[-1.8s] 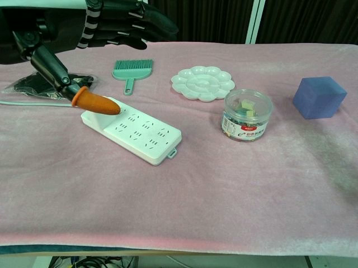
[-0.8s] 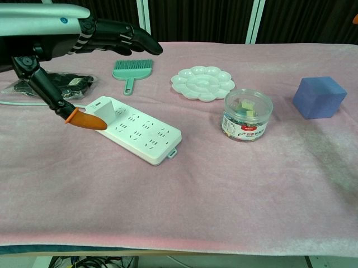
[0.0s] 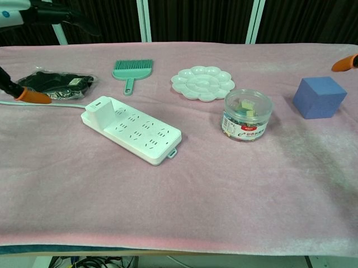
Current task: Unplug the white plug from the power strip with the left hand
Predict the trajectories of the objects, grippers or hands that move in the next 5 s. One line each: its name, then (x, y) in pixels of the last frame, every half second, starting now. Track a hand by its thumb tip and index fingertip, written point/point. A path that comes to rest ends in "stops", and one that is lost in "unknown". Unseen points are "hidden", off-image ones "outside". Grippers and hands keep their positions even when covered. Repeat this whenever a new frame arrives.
white power strip: (132, 131) (132, 131) (132, 131) (132, 131) (130, 130) (127, 128) stops
left robot hand: (51, 101)/(99, 35) (11, 112)/(50, 52) (20, 126)/(60, 76) (51, 136)/(90, 90) (72, 137)/(106, 96) (87, 135)/(117, 100) (89, 133)/(117, 99) (90, 129)/(116, 100) (92, 129)/(116, 103) (95, 130)/(116, 107) (98, 129)/(115, 110)
right robot hand: (357, 113)/(332, 69) (273, 141)/(242, 97) (201, 151)/(171, 113) (169, 159)/(141, 130) (158, 158)/(133, 132) (153, 153)/(128, 129) (153, 152)/(128, 129) (153, 152)/(130, 134) (154, 152)/(131, 134) stops

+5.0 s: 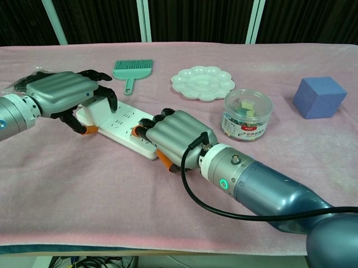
white plug: (97, 111) (97, 111) (97, 111) (97, 111) (98, 109) (99, 107) (100, 105) (101, 100) (98, 86) (59, 103) (30, 130)
left robot hand: (98, 129)/(115, 111) (98, 129)/(114, 112) (98, 130)/(113, 112) (98, 129)/(113, 112) (97, 127)/(114, 112) (97, 124)/(114, 110) (98, 121)/(115, 108) (100, 117)/(116, 101) (99, 105)/(116, 87) (60, 123)/(79, 103) (22, 149)/(51, 116)
right robot hand: (157, 151)/(133, 133) (159, 152)/(134, 133) (159, 152)/(134, 134) (161, 152)/(135, 134) (162, 151)/(136, 133) (163, 152)/(136, 133) (164, 153)/(136, 133) (164, 154)/(136, 134) (164, 155)/(136, 134) (191, 112)/(168, 95) (259, 73)/(238, 48)

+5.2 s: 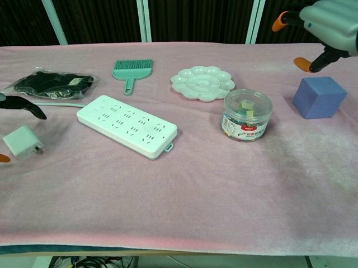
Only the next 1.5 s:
left robot hand: (10, 160)/(45, 118) (0, 134)/(32, 89) outside outside
right robot hand: (295, 61)/(274, 30) (356, 41)/(342, 1) outside outside

